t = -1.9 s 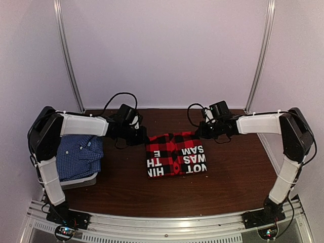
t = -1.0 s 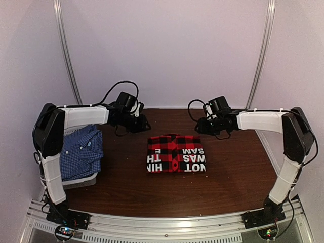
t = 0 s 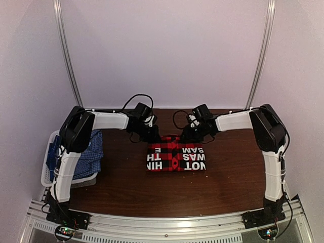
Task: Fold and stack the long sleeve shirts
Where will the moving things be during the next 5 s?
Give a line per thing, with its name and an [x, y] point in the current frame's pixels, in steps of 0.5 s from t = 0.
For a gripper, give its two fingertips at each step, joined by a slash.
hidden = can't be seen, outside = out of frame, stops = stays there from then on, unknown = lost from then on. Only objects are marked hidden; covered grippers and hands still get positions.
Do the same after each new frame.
red and black plaid shirt: [176, 153] [176, 153] [176, 153] [176, 153] [176, 153] [176, 153] [176, 153] [177, 153] [173, 154] [159, 153] [147, 144]
robot's left gripper: [159, 140]/[160, 140] [153, 138]/[155, 138] [151, 132]/[155, 131] [147, 137]/[152, 136] [147, 153]/[152, 152] [145, 156]/[152, 155] [147, 159]/[153, 157] [153, 160]/[154, 159] [150, 157]/[151, 157] [135, 148]/[136, 148] [135, 124]/[136, 124]
robot's right gripper: [181, 138]/[187, 139] [190, 136]/[195, 138] [194, 135]/[200, 136] [196, 131]/[202, 132] [193, 152]/[198, 152] [196, 163]/[201, 163] [196, 163]/[201, 163] [197, 162]/[202, 162] [198, 157]/[203, 157] [176, 150]/[180, 150] [153, 154]/[156, 154]

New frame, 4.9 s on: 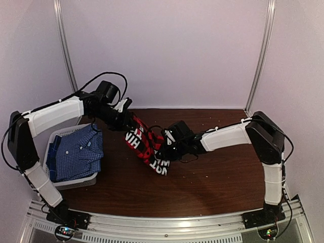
red and black plaid shirt: [148, 145] [137, 132] [143, 134] [167, 142] [169, 145] [169, 145] [169, 145] [167, 144] [168, 149] [176, 149] [176, 149]
robot's left gripper: [134, 129]/[135, 129] [142, 118]/[143, 117] [148, 121]/[149, 120] [187, 132]/[193, 131] [162, 131]/[170, 128] [142, 143]/[151, 140] [149, 145]/[157, 142] [154, 141]/[155, 140] [141, 142]/[151, 140] [145, 139]/[151, 138] [155, 151]/[159, 151]
robot's right gripper: [156, 156]/[160, 157] [136, 145]/[139, 147] [147, 145]/[151, 147] [202, 119]/[210, 124] [200, 141]/[210, 145] [190, 141]/[200, 143] [185, 143]/[194, 143] [185, 143]/[185, 143] [190, 145]/[191, 145] [197, 140]/[205, 140] [192, 143]/[198, 143]

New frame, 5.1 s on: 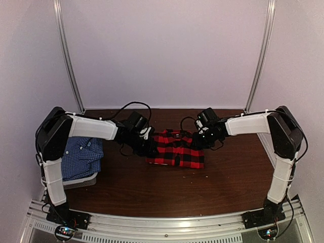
red and black plaid shirt: [176, 149] [176, 149] [176, 149] [176, 149] [176, 149] [176, 149] [176, 149] [192, 138] [208, 128] [217, 123] [224, 121]
robot's left gripper: [154, 155]/[158, 154] [152, 161]/[156, 160] [153, 162]/[157, 161] [153, 157]/[157, 157] [149, 140]/[158, 140] [146, 135]/[155, 135] [145, 133]/[154, 133] [142, 132]/[150, 132] [141, 132]/[149, 132] [139, 131]/[146, 131] [140, 135]/[147, 135]
robot's right gripper: [192, 145]/[198, 145] [193, 148]/[199, 148] [188, 156]/[195, 155] [191, 156]/[201, 155] [202, 144]/[212, 145] [196, 145]/[206, 146] [197, 146]/[201, 146] [207, 134]/[207, 134] [224, 119]/[225, 119] [233, 113]/[233, 113] [239, 111]/[240, 111]

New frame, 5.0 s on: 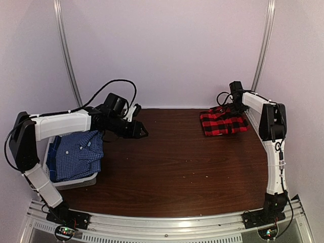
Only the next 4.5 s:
robot's left gripper: [140, 135]/[148, 135] [142, 134]/[149, 134] [142, 133]/[150, 133] [137, 126]/[150, 126] [129, 128]/[144, 129] [131, 127]/[146, 129] [130, 123]/[146, 124] [128, 120]/[145, 121] stops
robot's right gripper: [240, 111]/[240, 110] [237, 110]/[246, 107] [231, 107]/[246, 103] [213, 105]/[230, 103] [195, 112]/[214, 111] [204, 117]/[222, 118] [209, 113]/[227, 116] stops

